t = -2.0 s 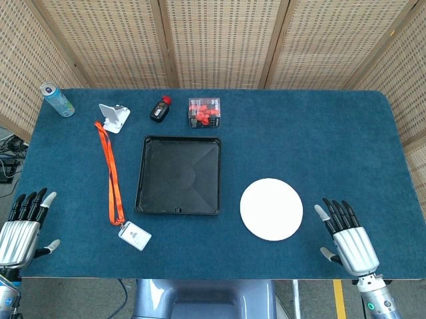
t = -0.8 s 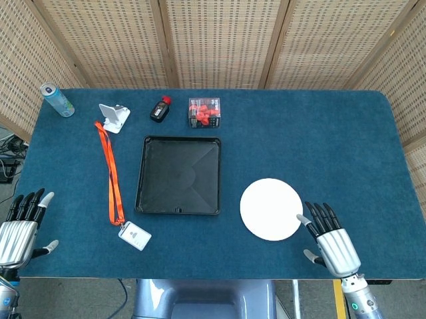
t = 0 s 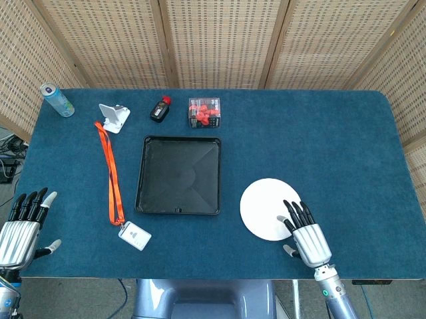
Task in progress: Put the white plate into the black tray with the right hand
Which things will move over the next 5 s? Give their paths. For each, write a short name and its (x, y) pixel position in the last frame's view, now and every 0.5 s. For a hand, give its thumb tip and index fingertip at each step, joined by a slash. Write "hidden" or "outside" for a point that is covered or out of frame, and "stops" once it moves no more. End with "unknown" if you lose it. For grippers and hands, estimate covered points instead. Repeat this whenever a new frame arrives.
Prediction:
white round plate: (271, 209) (271, 209) (271, 209) (271, 209) (270, 207) (270, 205) (270, 205) (271, 203) (271, 202) (271, 199) (277, 189)
right robot hand: (284, 246)/(278, 217) (282, 245)/(276, 207) (278, 243)/(272, 207) (277, 241)/(271, 206) (274, 237)/(268, 210) (274, 234)/(271, 219) (274, 232)/(273, 221) (275, 230)/(275, 221) (275, 227)/(278, 218) (276, 222)/(279, 215) (277, 207)/(282, 204)

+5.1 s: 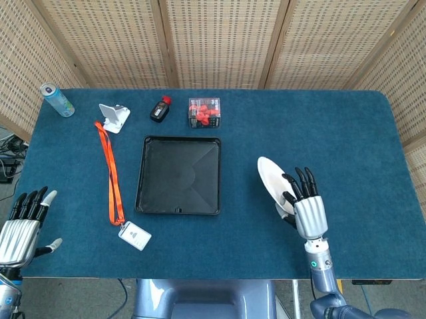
white round plate: (278, 186) (265, 178) (230, 168) (205, 163) (180, 165) (177, 168) (184, 171) (187, 174) (190, 183) (190, 178) (189, 173)
left robot hand: (61, 239)/(56, 191) (60, 239)/(53, 190) (56, 236)/(48, 188) (55, 235)/(47, 186) (53, 234)/(44, 185) (52, 234)/(43, 185) (52, 233)/(42, 185) (54, 234)/(45, 185) (57, 235)/(50, 187) stops
right robot hand: (277, 204)/(282, 201) (265, 199)/(269, 194) (236, 190)/(238, 182) (212, 184)/(210, 176) (187, 184)/(184, 177) (181, 185)/(175, 174) (184, 188)/(171, 164) (190, 192)/(171, 159) (194, 203)/(171, 173) (197, 197)/(177, 166) (200, 193)/(182, 160)

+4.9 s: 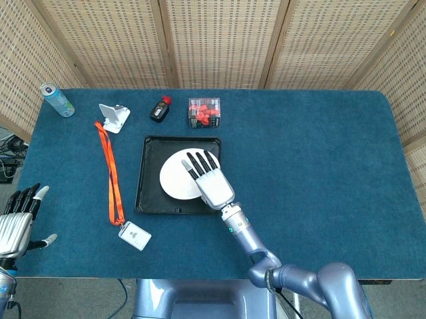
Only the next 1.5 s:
right robot hand: (200, 194)/(182, 160) (198, 190)/(180, 157) (204, 195)/(184, 165) (254, 209)/(238, 171)

